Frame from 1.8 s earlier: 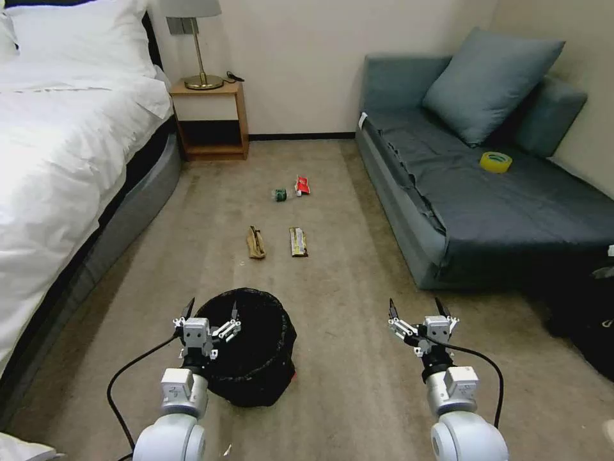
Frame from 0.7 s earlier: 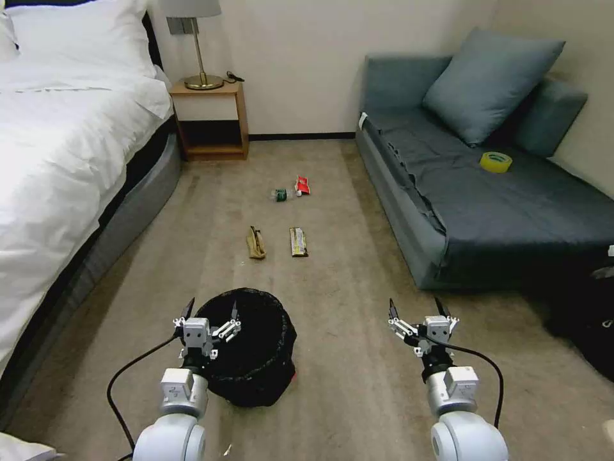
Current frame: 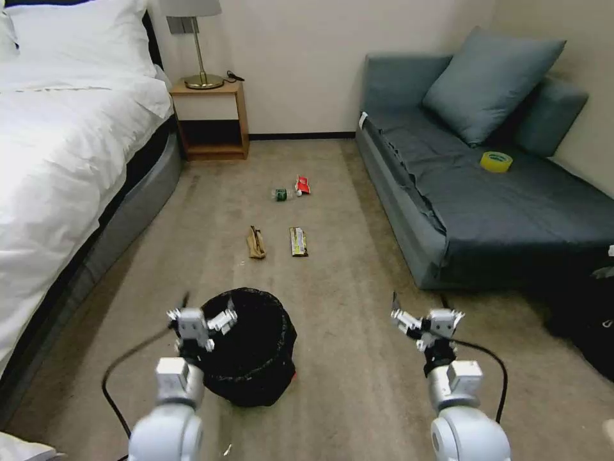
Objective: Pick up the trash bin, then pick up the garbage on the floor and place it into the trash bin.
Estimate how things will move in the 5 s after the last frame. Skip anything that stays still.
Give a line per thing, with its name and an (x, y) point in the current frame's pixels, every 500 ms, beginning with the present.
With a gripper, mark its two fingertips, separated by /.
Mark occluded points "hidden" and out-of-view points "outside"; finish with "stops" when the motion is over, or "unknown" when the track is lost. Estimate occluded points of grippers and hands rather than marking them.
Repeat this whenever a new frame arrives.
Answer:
black-lined trash bin: (241, 347) (241, 347) (241, 347) (241, 347) (241, 347) (241, 347) (241, 346) (233, 338) (212, 327) (192, 326) (179, 321)
yellow and silver snack wrapper: (298, 242) (298, 242) (298, 242) (298, 242) (298, 242) (298, 242) (298, 242) (298, 242) (298, 242) (298, 243) (298, 264)
brown crumpled wrapper: (255, 243) (255, 243) (255, 243) (255, 243) (255, 243) (255, 243) (255, 243) (255, 243) (255, 243) (255, 244) (252, 266)
red and white pouch: (302, 185) (302, 185) (302, 185) (302, 185) (302, 185) (302, 185) (302, 185) (302, 185) (302, 186) (302, 186) (303, 199)
clear plastic bottle with green label: (285, 195) (285, 195) (285, 195) (285, 195) (285, 195) (285, 195) (285, 195) (285, 195) (285, 195) (285, 196) (284, 209)
robot's left gripper: (190, 300)/(233, 301) (138, 261)/(191, 254) (156, 301)/(203, 291) (160, 328)/(203, 314) (173, 351)/(213, 335) (182, 355)/(211, 342) (195, 353)/(204, 349) (193, 347)/(194, 347) (157, 328)/(158, 328) (141, 329)/(142, 328) (131, 327)/(132, 326)
robot's right gripper: (440, 298)/(395, 298) (489, 264)/(433, 255) (489, 261)/(433, 254) (487, 260)/(431, 253) (483, 259)/(428, 252) (477, 259)/(423, 253) (475, 258)/(421, 253) (477, 253)/(423, 247) (480, 250)/(427, 244) (468, 248)/(417, 245) (463, 249)/(412, 247)

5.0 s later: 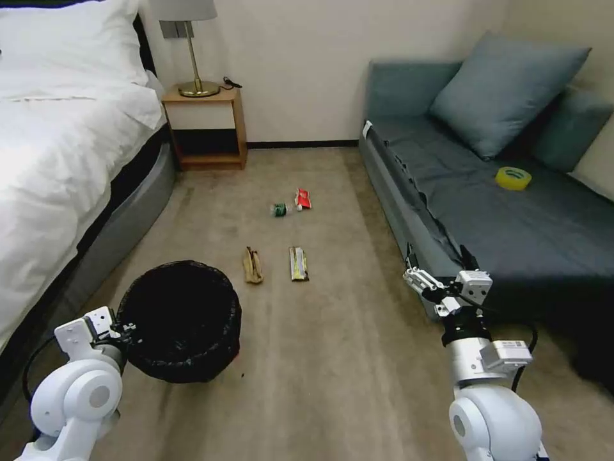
black-lined trash bin: (179, 321) (171, 320) (167, 317) (165, 314) (163, 312) (159, 316) (151, 318) stops
yellow and silver snack wrapper: (298, 264) (298, 295) (297, 321) (296, 344) (296, 357) stops
brown crumpled wrapper: (252, 266) (246, 299) (241, 327) (237, 351) (234, 366) stops
red and white pouch: (303, 199) (302, 217) (302, 231) (302, 244) (302, 252) stops
clear plastic bottle with green label: (284, 209) (282, 230) (280, 247) (279, 261) (278, 270) stops
robot's left gripper: (131, 327)/(132, 326) (119, 326)/(120, 325) (117, 325)/(118, 325) (112, 321)/(114, 320) (112, 317)/(113, 316) (109, 324)/(110, 324) (101, 329)/(102, 328) (99, 329)/(100, 328) stops
robot's right gripper: (463, 249)/(412, 247) (453, 251)/(403, 251) (448, 253)/(398, 253) (437, 251)/(389, 252) (364, 287)/(329, 280) (329, 325)/(296, 328) (319, 335)/(288, 345) (324, 348)/(296, 360) (315, 355)/(286, 368) (311, 359)/(285, 372) (303, 365)/(290, 373)

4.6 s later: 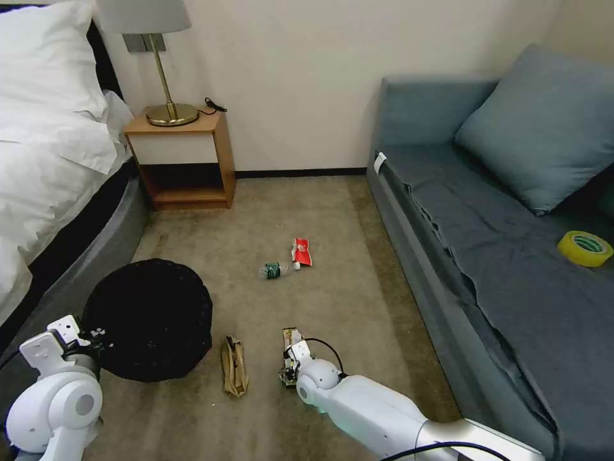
black-lined trash bin: (147, 320) (147, 319) (148, 319) (150, 320) (160, 321) (171, 320) (176, 320) (170, 319) (156, 316) (141, 313) (142, 315)
yellow and silver snack wrapper: (296, 357) (290, 356) (290, 348) (284, 328) (233, 272) (179, 292) (174, 314) (173, 320) (166, 323) (153, 319) (154, 322)
robot's left gripper: (95, 331)/(96, 331) (94, 330)/(96, 330) (98, 330)/(99, 329) (98, 330)/(99, 329) (109, 332)/(110, 331) (122, 330)/(123, 329) (125, 330)/(126, 329) (122, 331)/(123, 330) (102, 327)/(103, 326) (89, 327)/(90, 327) (88, 330)/(89, 329)
robot's right gripper: (309, 360)/(285, 372) (302, 366)/(292, 372) (307, 365)/(306, 365) (296, 350)/(296, 350) (239, 281)/(239, 281) (184, 316)/(184, 316) (193, 314)/(170, 324) (214, 267)/(169, 282) (274, 238)/(235, 247) (287, 312)/(256, 326) (272, 348)/(242, 365)

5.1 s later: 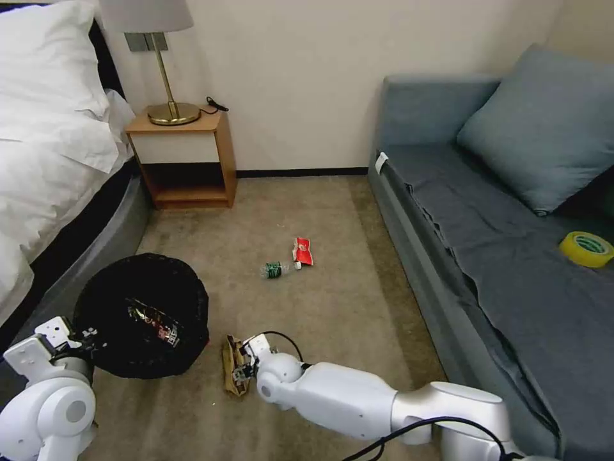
black-lined trash bin: (141, 316) (140, 321) (137, 322) (137, 322) (137, 321) (144, 319) (159, 320) (165, 319) (170, 318) (173, 317) (176, 316)
yellow and silver snack wrapper: (153, 323) (152, 327) (150, 328) (150, 328) (150, 328) (157, 325) (169, 326) stops
brown crumpled wrapper: (234, 366) (234, 366) (234, 366) (234, 366) (238, 356) (248, 280) (194, 252) (192, 304) (191, 336) (195, 336) (199, 337)
robot's left gripper: (88, 330)/(89, 330) (86, 336)/(87, 335) (84, 337)/(85, 336) (83, 336)/(84, 335) (83, 336)/(84, 335) (89, 332)/(91, 332) (110, 331)/(112, 331) (116, 330)/(117, 329) (119, 329)/(120, 328) (119, 326)/(120, 326) (125, 326)/(126, 326)
robot's right gripper: (269, 351)/(239, 368) (258, 362)/(228, 382) (250, 369)/(227, 386) (245, 375)/(239, 380) (245, 373)/(245, 373) (273, 283)/(273, 283) (192, 276)/(191, 276) (185, 317)/(180, 320) (200, 297)/(172, 310) (296, 168)/(253, 178) (368, 176)/(326, 181)

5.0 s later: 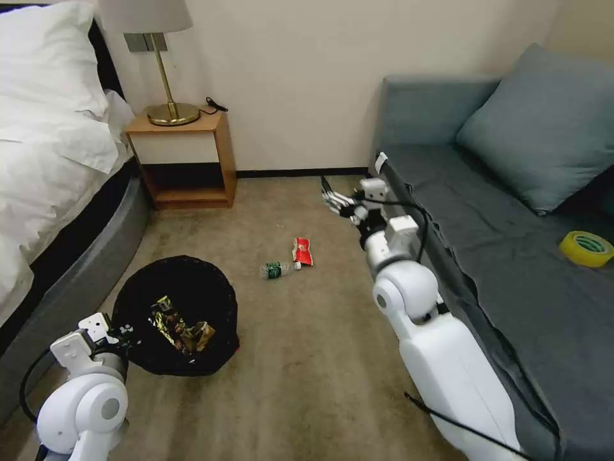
black-lined trash bin: (176, 316) (176, 316) (174, 315) (171, 314) (163, 312) (159, 311) (156, 311) (155, 312) (154, 313) (152, 315) (152, 318)
yellow and silver snack wrapper: (173, 327) (173, 327) (170, 326) (167, 326) (160, 324) (157, 323) (153, 323) (152, 324) (151, 324) (149, 327) (149, 330)
brown crumpled wrapper: (199, 337) (200, 337) (197, 336) (194, 335) (188, 333) (186, 332) (183, 332) (182, 332) (180, 333) (178, 335) (178, 338)
red and white pouch: (302, 252) (302, 253) (302, 257) (302, 261) (302, 277) (303, 293) (304, 310) (304, 329) (304, 340) stops
clear plastic bottle with green label: (278, 270) (278, 272) (278, 276) (278, 280) (277, 298) (276, 316) (275, 337) (273, 359) (272, 373) stops
robot's left gripper: (125, 326)/(126, 326) (127, 326)/(128, 326) (123, 325)/(124, 324) (119, 325)/(120, 325) (108, 324)/(109, 323) (107, 324)/(108, 324) (103, 325)/(104, 325) (103, 326)/(104, 325) (101, 326)/(102, 326) (98, 329)/(99, 328) (99, 332)/(100, 331)
robot's right gripper: (368, 176)/(326, 181) (390, 199)/(348, 203) (388, 207)/(347, 212) (383, 212)/(341, 217) (376, 214)/(335, 220) (371, 219)/(331, 225) (364, 221)/(324, 228) (350, 226)/(310, 236) (338, 228)/(299, 239) (299, 273)/(264, 282) (315, 315)/(285, 327)

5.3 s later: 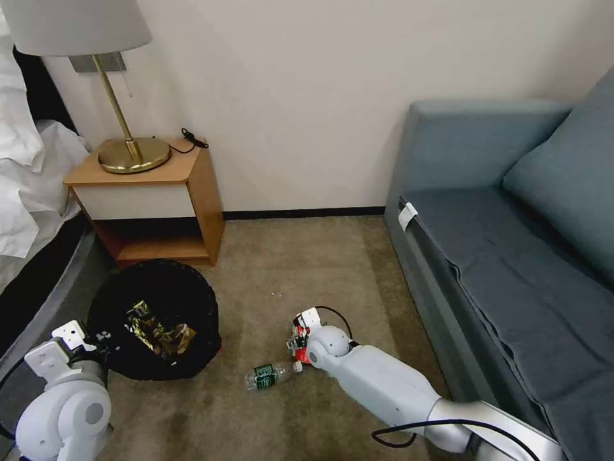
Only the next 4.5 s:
black-lined trash bin: (153, 320) (153, 322) (149, 321) (150, 319) (152, 318) (157, 320) (165, 319) (166, 318) (162, 317) (160, 318)
yellow and silver snack wrapper: (151, 331) (150, 333) (146, 332) (146, 331) (149, 330) (154, 331) (161, 330) (166, 330) (163, 329) (161, 330)
red and white pouch: (304, 342) (305, 342) (306, 340) (303, 325) (276, 281) (204, 270) (163, 313) (167, 335) stops
robot's left gripper: (100, 333)/(102, 333) (99, 336)/(101, 335) (95, 335)/(96, 334) (96, 334)/(97, 333) (99, 332)/(100, 332) (105, 333)/(106, 333) (113, 333)/(114, 333) (114, 334)/(115, 333) (109, 332)/(110, 332) (108, 334)/(109, 333)
robot's right gripper: (320, 327)/(292, 339) (322, 326)/(296, 339) (316, 330)/(300, 339) (301, 329)/(299, 330) (276, 253)/(276, 253) (193, 251)/(193, 251) (164, 308)/(161, 309) (180, 297)/(151, 310) (231, 218)/(199, 245) (251, 301)/(246, 337)

